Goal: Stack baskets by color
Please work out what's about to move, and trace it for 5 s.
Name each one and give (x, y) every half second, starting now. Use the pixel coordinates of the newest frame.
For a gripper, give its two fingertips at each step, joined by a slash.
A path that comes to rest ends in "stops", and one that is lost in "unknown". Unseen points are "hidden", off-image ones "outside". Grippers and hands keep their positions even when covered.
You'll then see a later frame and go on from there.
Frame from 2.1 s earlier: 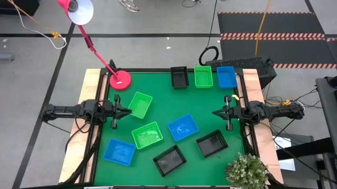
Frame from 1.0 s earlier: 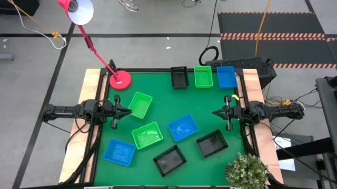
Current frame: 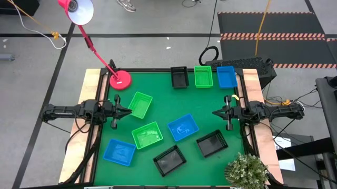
robot's left gripper: (132, 112)/(132, 113) (132, 112)/(132, 113) (131, 111)/(131, 112) (125, 103)/(125, 103) (123, 91)/(123, 92) (118, 80)/(118, 80) (118, 75)/(118, 76) (123, 76)/(123, 76) (125, 74)/(125, 75) (129, 75)/(129, 76) (131, 74)/(131, 75)
robot's right gripper: (211, 114)/(211, 114) (211, 114)/(211, 114) (211, 114)/(211, 114) (211, 114)/(211, 114) (211, 114)/(211, 114) (211, 114)/(211, 114) (211, 114)/(211, 114) (217, 108)/(217, 108) (226, 94)/(226, 94) (231, 72)/(231, 72) (220, 65)/(220, 65)

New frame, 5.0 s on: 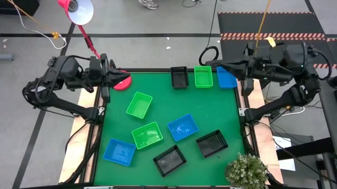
green plastic basket: (140, 105) (140, 105) (140, 105) (140, 105) (140, 105) (140, 105) (140, 105) (141, 104) (151, 90) (162, 73) (170, 63)
robot's left gripper: (131, 74)/(131, 75) (135, 91)/(135, 92) (125, 111)/(125, 112) (125, 111)/(126, 113) (123, 103)/(127, 106) (126, 97)/(132, 100) (128, 100)/(133, 102) (134, 100)/(135, 101) (147, 81)/(147, 81) (158, 60)/(158, 60) (161, 58)/(162, 58)
robot's right gripper: (220, 65)/(220, 65) (208, 75)/(208, 75) (198, 94)/(198, 94) (192, 100)/(192, 100) (194, 99)/(194, 99) (203, 92)/(203, 92) (205, 86)/(205, 86) (204, 79)/(204, 79) (187, 77)/(189, 76) (180, 75)/(185, 71) (178, 69)/(183, 65)

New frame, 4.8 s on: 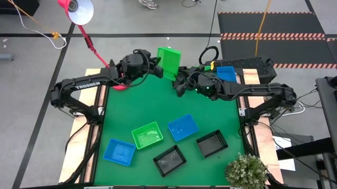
green plastic basket: (168, 64) (171, 63) (174, 62) (175, 62) (185, 64) (196, 64) (200, 64) (203, 65) (204, 66) (205, 66) (204, 70)
robot's left gripper: (160, 58)/(161, 58) (162, 57)/(162, 57) (166, 60)/(167, 61) (167, 67)/(173, 73) (148, 65)/(154, 72) (142, 69)/(147, 74) (148, 73)/(153, 78) stops
robot's right gripper: (175, 74)/(180, 70) (180, 66)/(184, 63) (182, 64)/(183, 64) (184, 61)/(184, 61) (192, 62)/(193, 62) (204, 65)/(204, 65) (209, 60)/(209, 60) (211, 64)/(211, 64) (210, 67)/(210, 67) stops

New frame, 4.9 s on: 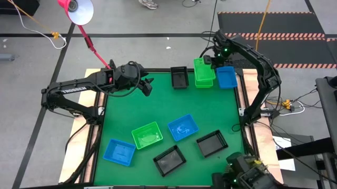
green plastic basket: (204, 69) (203, 74) (203, 73) (204, 72) (204, 73) (204, 73) (204, 74) stops
robot's left gripper: (149, 74)/(154, 79) (149, 73)/(154, 79) (149, 73)/(154, 79) (149, 73)/(154, 79) (149, 73)/(154, 79) (149, 73)/(154, 79) (149, 73)/(154, 79) (149, 73)/(154, 79) (149, 79)/(153, 84) (153, 94)/(156, 100) (171, 109)/(173, 115)
robot's right gripper: (211, 69)/(211, 69) (210, 72)/(210, 72) (210, 70)/(210, 70) (210, 71)/(210, 71) (211, 72)/(211, 72) (211, 71)/(211, 71) (211, 72)/(212, 72) (210, 71)/(214, 70) (208, 70)/(211, 69) (201, 83)/(203, 82) (201, 87)/(203, 84)

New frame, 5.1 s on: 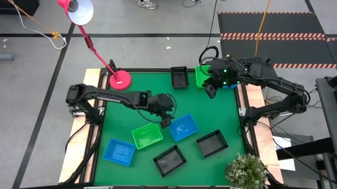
blue plastic basket: (183, 128) (183, 128) (182, 123) (178, 112) (174, 101) (173, 99) (174, 98) (175, 96) (176, 91) (192, 70) (212, 56)
robot's left gripper: (172, 112)/(174, 119) (172, 118)/(176, 125) (175, 120)/(175, 120) (174, 97)/(175, 98) (170, 90)/(170, 90) (169, 90)/(169, 91) (170, 89)/(170, 90) (172, 89)/(172, 89) (163, 69)/(165, 78) (149, 62)/(153, 68) (149, 63)/(153, 69)
robot's right gripper: (202, 85)/(204, 82) (205, 79)/(206, 76) (205, 80)/(207, 76) (197, 78)/(198, 75) (181, 86)/(182, 81) (178, 89)/(179, 85) (179, 88)/(180, 87) (180, 89)/(180, 89) (184, 83)/(184, 83) (203, 64)/(203, 64) (224, 55)/(224, 55)

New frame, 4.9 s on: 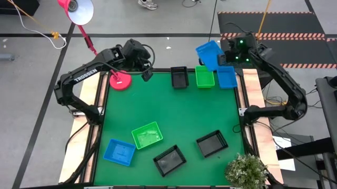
blue plastic basket: (211, 56) (215, 58) (220, 61) (224, 67) (227, 73) (227, 75) (226, 77) stops
robot's left gripper: (149, 63)/(153, 68) (149, 64)/(153, 70) (150, 67)/(154, 72) (151, 66)/(154, 72) (151, 68)/(154, 74) (153, 72)/(155, 79) (153, 74)/(156, 81) stops
robot's right gripper: (221, 55)/(221, 55) (229, 57)/(229, 57) (230, 61)/(231, 61) (237, 69)/(237, 69) (239, 69)/(239, 69) (235, 74)/(236, 74) (233, 76)/(234, 76) (232, 78)/(235, 78) (224, 82)/(229, 82) (227, 91)/(228, 91) (226, 91)/(226, 91)

